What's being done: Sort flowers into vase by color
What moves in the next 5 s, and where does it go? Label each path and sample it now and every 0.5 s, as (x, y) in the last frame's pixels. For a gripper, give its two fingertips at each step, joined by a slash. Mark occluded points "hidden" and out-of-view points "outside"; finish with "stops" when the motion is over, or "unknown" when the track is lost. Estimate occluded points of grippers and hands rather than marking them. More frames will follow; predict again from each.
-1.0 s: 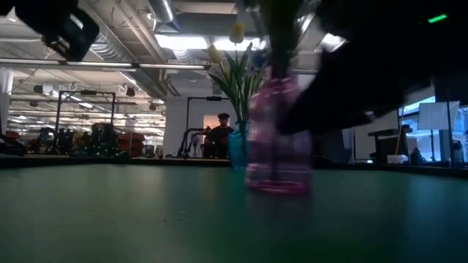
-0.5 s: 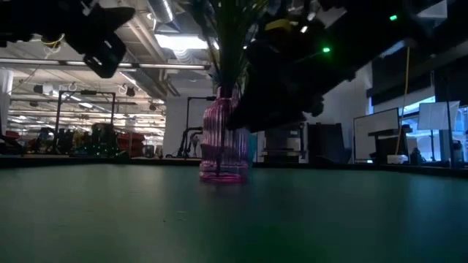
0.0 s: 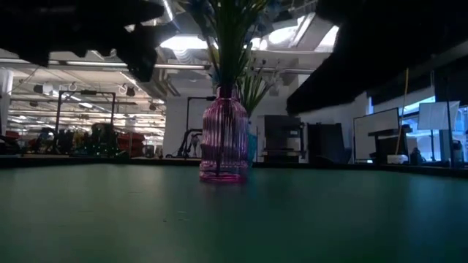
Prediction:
robot's left gripper: (176, 30)/(165, 14) (148, 56)/(140, 45) (129, 55)/(121, 46) (128, 57)/(121, 50) (129, 65)/(123, 57) stops
robot's right gripper: (286, 103)/(286, 109) (347, 34)/(336, 49) (364, 11)/(351, 29) (317, 57)/(316, 61) (345, 42)/(345, 43) (345, 62)/(345, 63) (347, 113)/(348, 114) stops

